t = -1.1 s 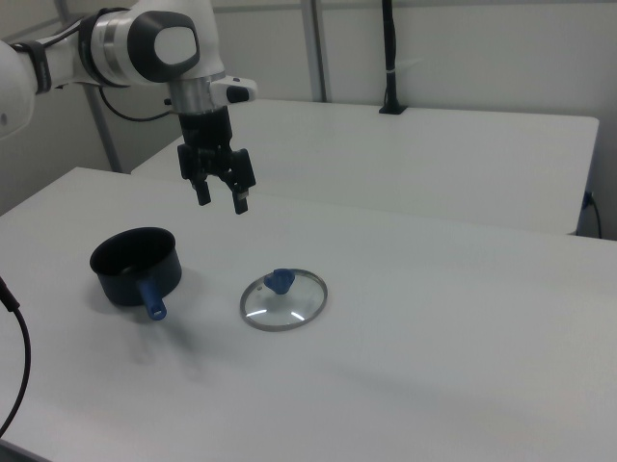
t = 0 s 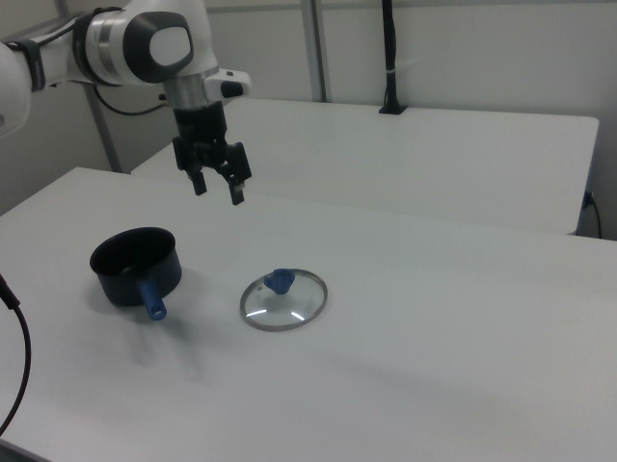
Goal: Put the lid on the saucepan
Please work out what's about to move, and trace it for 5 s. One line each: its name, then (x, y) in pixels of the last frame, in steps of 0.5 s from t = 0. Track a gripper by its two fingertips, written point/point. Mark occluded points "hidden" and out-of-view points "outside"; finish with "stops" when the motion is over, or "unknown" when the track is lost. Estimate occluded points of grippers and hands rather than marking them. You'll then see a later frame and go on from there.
glass lid with blue knob: (283, 298) (283, 298) (283, 298) (284, 299) (284, 299) (285, 300) (285, 300) (270, 253) (235, 237) (188, 239) (141, 241)
gripper: (239, 203)/(205, 195) (194, 203)/(159, 196) (233, 222)/(196, 215) (287, 266)/(251, 257) (299, 286)/(265, 277) (299, 288)/(273, 279) (296, 289)/(275, 282) (290, 243)/(269, 236) (217, 215)/(198, 208) (151, 217)/(132, 212) (137, 226)/(118, 223)

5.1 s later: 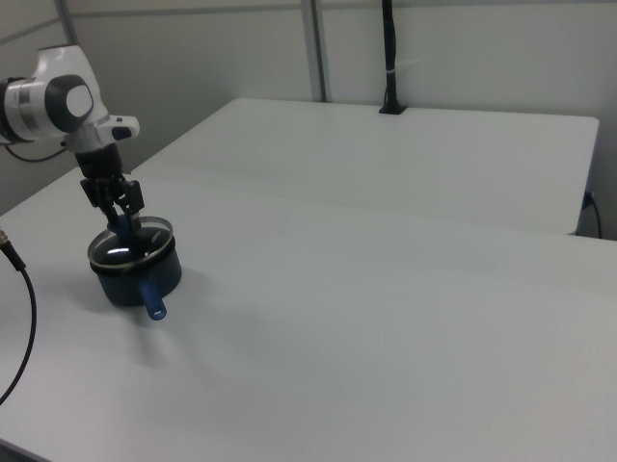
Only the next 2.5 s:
gripper: (137, 230)/(119, 227) (137, 238)/(119, 236) (143, 236)/(115, 232) (150, 216)/(124, 209) (194, 207)/(163, 200) (226, 203)/(191, 194)

